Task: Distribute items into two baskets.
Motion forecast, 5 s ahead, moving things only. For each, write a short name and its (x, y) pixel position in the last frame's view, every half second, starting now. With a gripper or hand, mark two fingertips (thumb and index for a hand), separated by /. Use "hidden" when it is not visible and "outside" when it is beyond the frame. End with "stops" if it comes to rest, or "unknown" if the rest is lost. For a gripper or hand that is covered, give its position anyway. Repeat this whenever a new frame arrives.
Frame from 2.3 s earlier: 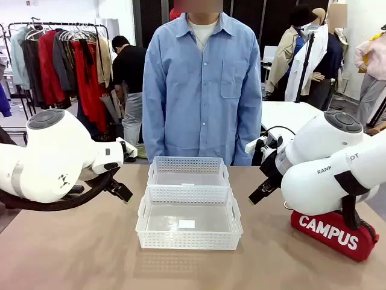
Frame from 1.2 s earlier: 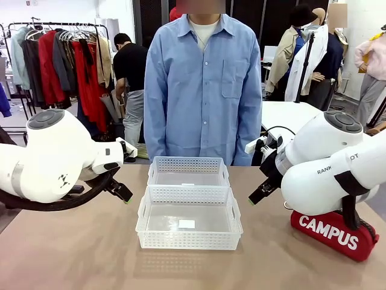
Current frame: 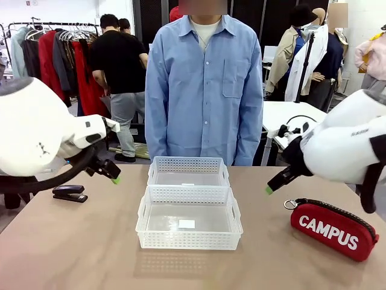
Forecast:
hand on the right: outside outside outside (232, 164)/(236, 167) (236, 145)/(239, 149) (260, 129)/(260, 132) (273, 148)/(289, 156) (274, 160)/(300, 170) (274, 162)/(300, 172) (276, 163)/(303, 174) (279, 166)/(305, 177)
robot's left gripper: (117, 181)/(95, 173) (87, 162)/(67, 156) (63, 153)/(43, 148) (38, 146)/(17, 140) (25, 144)/(5, 139) stops
robot's right gripper: (286, 182)/(267, 192) (315, 166)/(297, 172) (338, 149)/(321, 150) (361, 152)/(345, 149) (370, 153)/(358, 148) (374, 154)/(363, 149) (374, 155)/(362, 150) (374, 155)/(363, 150) (374, 155)/(363, 150) (367, 155)/(355, 151) (359, 156)/(351, 160)

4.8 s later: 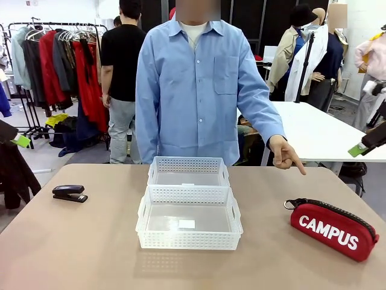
hand on the right: (278, 164)/(305, 175) (279, 169)/(306, 180) (280, 170)/(306, 182) (279, 170)/(305, 182) (279, 171)/(304, 182) (278, 172)/(303, 183) (279, 172)/(304, 184) (279, 174)/(304, 186) (272, 169)/(293, 179) outside outside
robot's right gripper: (360, 155)/(350, 154) (360, 160)/(354, 168) (351, 164)/(348, 176) (343, 178)/(338, 192) (343, 188)/(338, 202) (343, 199)/(338, 213) (340, 205)/(335, 220) (338, 211)/(335, 227) (336, 218)/(334, 234) (334, 222)/(332, 236) (332, 227)/(331, 235)

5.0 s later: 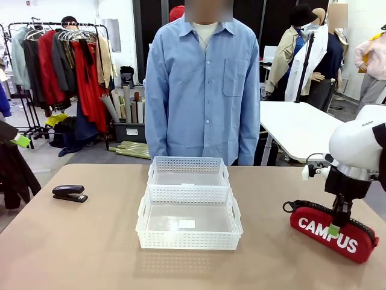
red CAMPUS pencil case: (333, 231) (333, 232) (332, 226) (330, 199) (328, 172) (326, 146) stops
hand on the left: outside outside outside outside outside outside outside (189, 145)/(186, 149) (205, 81)/(206, 82) (202, 122)/(190, 127) (200, 123)/(187, 131)
robot's right gripper: (332, 227)/(331, 235) (332, 231)/(332, 232) (332, 222)/(332, 223) (340, 182)/(340, 183) (340, 153)/(340, 154) (325, 143)/(326, 144) stops

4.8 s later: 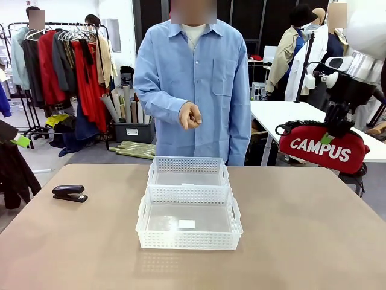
red CAMPUS pencil case: (323, 146) (322, 146) (318, 146) (308, 151) (297, 156) (286, 161) (265, 166) (244, 172) (265, 180) (316, 200) (316, 200)
hand on the left: (200, 122)/(186, 130) (200, 123)/(188, 132) (199, 126)/(188, 135) (200, 126)/(189, 135) (201, 127)/(190, 135) (203, 127)/(192, 135) (210, 111)/(199, 103) (217, 94)/(206, 72) (214, 85)/(203, 63) (212, 91)/(201, 71) (215, 92)/(206, 72)
robot's right gripper: (323, 144)/(323, 145) (321, 144)/(322, 145) (318, 143)/(318, 144) (306, 143)/(307, 144) (300, 150)/(301, 151) (286, 160)/(287, 161) (266, 162)/(266, 163) (245, 168)/(246, 169) (265, 178)/(266, 179) (314, 197)/(316, 198) (314, 198)/(315, 199)

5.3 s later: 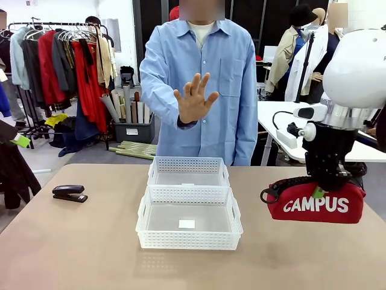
red CAMPUS pencil case: (316, 201) (316, 201) (316, 201) (316, 201) (316, 201) (316, 201) (311, 195) (295, 181) (271, 167) (253, 159) (230, 154)
hand on the left: (217, 93)/(208, 73) (223, 94)/(214, 74) (200, 107)/(200, 113) (199, 130)/(186, 144) (196, 129)/(185, 144) (195, 130)/(185, 145) (194, 130)/(183, 145) (195, 130)/(184, 145) (199, 130)/(188, 146) stops
robot's right gripper: (314, 198)/(315, 199) (314, 198)/(315, 199) (314, 198)/(315, 199) (314, 198)/(315, 199) (314, 198)/(315, 199) (314, 198)/(315, 199) (313, 196)/(314, 198) (296, 178)/(297, 179) (272, 165)/(273, 166) (255, 157)/(256, 157) (231, 152)/(232, 153)

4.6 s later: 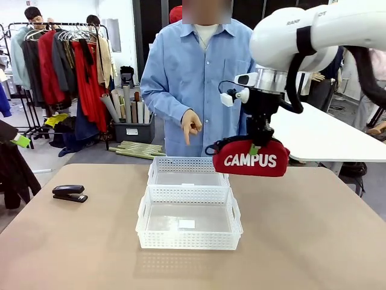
red CAMPUS pencil case: (250, 157) (225, 153) (217, 154) (209, 156) (203, 159) (198, 162) (196, 168) (194, 174) (194, 176) stops
hand on the left: (200, 130)/(188, 145) (199, 130)/(186, 146) (200, 130)/(187, 145) (200, 129)/(188, 145) (199, 130)/(187, 145) (198, 130)/(186, 145) (193, 136)/(187, 147) outside outside outside outside
robot's right gripper: (251, 155)/(252, 156) (226, 151)/(227, 152) (216, 152)/(217, 152) (209, 155)/(209, 155) (203, 158)/(203, 159) (199, 160)/(199, 161) (196, 165)/(196, 165) (194, 171)/(194, 172) (193, 175)/(193, 176) stops

